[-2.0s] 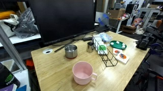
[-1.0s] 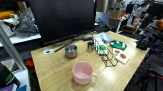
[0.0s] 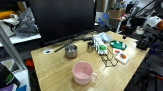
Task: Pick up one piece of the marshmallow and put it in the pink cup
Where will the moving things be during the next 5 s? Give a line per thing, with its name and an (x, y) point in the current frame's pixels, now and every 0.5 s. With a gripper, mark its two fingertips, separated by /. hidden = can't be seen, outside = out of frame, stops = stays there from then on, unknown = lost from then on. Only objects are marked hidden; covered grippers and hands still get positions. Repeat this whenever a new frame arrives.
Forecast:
gripper: (129, 35)/(124, 39) (129, 34)/(123, 38) (123, 36)/(117, 40) (120, 37)/(114, 40) (121, 38)/(115, 41) (119, 39)/(114, 42) (120, 38)/(115, 41) (120, 39)/(115, 41) (121, 41)/(115, 43) (120, 42)/(114, 44) (118, 42)/(114, 44)

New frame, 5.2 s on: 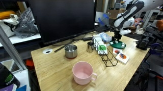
white marshmallow: (116, 42) (116, 42) (117, 40) (118, 37) (114, 35) (110, 37) (109, 39) (106, 41) (100, 43) (96, 46) (92, 49)
gripper: (117, 42)/(114, 44) (116, 43)/(115, 43) (117, 41)/(115, 42) (119, 38)/(117, 38) (115, 34)/(114, 35) (109, 36)/(109, 37) (109, 39)/(110, 41) (108, 39)/(108, 41) (97, 43)/(99, 46) (95, 47)/(97, 49) (94, 48)/(96, 51)

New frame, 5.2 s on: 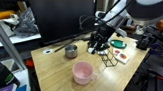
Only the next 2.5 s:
white marshmallow: (91, 50) (86, 59) (83, 64) (81, 70) (79, 77) (78, 77)
gripper: (90, 50)/(93, 54) (83, 58)/(86, 61) (81, 65)/(84, 68) (80, 67)/(85, 71) (77, 63)/(87, 69) (75, 56)/(86, 63)

